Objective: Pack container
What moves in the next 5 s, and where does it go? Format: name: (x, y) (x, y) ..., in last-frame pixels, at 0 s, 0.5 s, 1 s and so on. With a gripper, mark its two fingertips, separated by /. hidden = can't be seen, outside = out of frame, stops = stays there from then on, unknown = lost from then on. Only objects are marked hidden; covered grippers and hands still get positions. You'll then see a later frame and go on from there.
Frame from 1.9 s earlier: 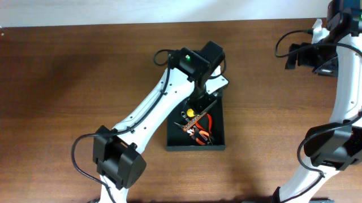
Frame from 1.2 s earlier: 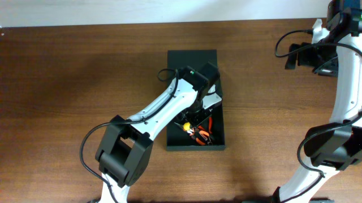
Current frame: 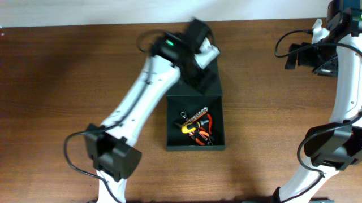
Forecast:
robot's left gripper: (183, 67)/(207, 81) (115, 60)/(145, 56) (108, 62)/(137, 56) (124, 66)/(145, 60) (137, 63)/(137, 63) (149, 77)/(149, 77) (153, 78)/(153, 78) (158, 82)/(158, 82) (160, 83)/(160, 83) (162, 81)/(162, 81) (163, 81)/(163, 81)
robot's right gripper: (286, 68)/(317, 73) (287, 60)/(317, 66) (284, 51)/(313, 57) (277, 38)/(302, 44) (267, 50)/(267, 50) (242, 64)/(242, 64) (238, 72)/(238, 72) (233, 75)/(233, 75) (229, 82)/(229, 82) (227, 82)/(227, 82) (226, 84)/(226, 84)

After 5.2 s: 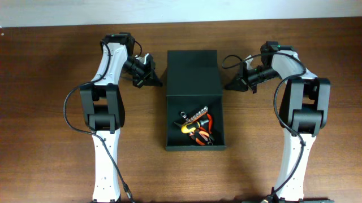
dark green box with hinged lid: (195, 101) (195, 101) (195, 99) (195, 96) (195, 92) (194, 84) (192, 88) (191, 99) (195, 118) (196, 126) (195, 124)
robot's left gripper: (163, 84)/(163, 84) (170, 88)/(170, 88) (173, 88)/(173, 88) (174, 83)/(174, 83) (177, 78)/(177, 78) (175, 67)/(175, 67) (175, 60)/(175, 60) (180, 52)/(180, 52) (197, 54)/(197, 54) (186, 55)/(186, 55) (144, 52)/(144, 52)
robot's right gripper: (226, 87)/(226, 87) (224, 87)/(224, 87) (214, 87)/(214, 87) (213, 82)/(213, 82) (215, 76)/(215, 76) (215, 68)/(215, 68) (219, 65)/(219, 65) (223, 70)/(223, 70) (229, 71)/(229, 71) (239, 76)/(239, 76) (265, 86)/(265, 86)

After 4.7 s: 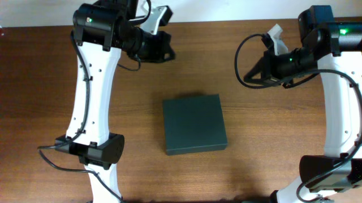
robot's left gripper: (172, 55)/(172, 55) (131, 61)/(131, 61) (118, 90)/(118, 90) (107, 94)/(107, 94) (99, 101)/(126, 96) (96, 100)/(129, 94) stops
robot's right gripper: (246, 80)/(246, 80) (276, 87)/(276, 87) (285, 119)/(285, 119) (290, 145)/(294, 145) (274, 128)/(310, 130) (270, 126)/(305, 128) (270, 132)/(306, 134) (265, 122)/(299, 124) (261, 122)/(294, 123) (271, 87)/(307, 86) (284, 99)/(327, 91)

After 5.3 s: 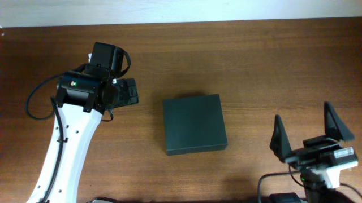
robot's left gripper: (96, 100)/(129, 94) (96, 100)/(129, 94) (96, 100)/(129, 94) (96, 100)/(129, 94) (96, 100)/(129, 94) (96, 100)/(129, 94) (96, 100)/(129, 94) (96, 100)/(129, 94) (84, 99)/(119, 90) (70, 113)/(104, 103) (88, 122)/(122, 122)
robot's right gripper: (278, 116)/(323, 104) (272, 124)/(315, 112) (267, 123)/(308, 112) (258, 121)/(294, 111) (252, 120)/(283, 113) (249, 125)/(278, 119) stops

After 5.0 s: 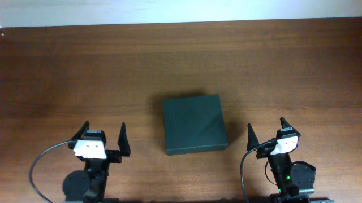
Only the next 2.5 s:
robot's left gripper: (88, 122)/(122, 122) (93, 120)/(126, 122) (100, 125)/(130, 127) stops

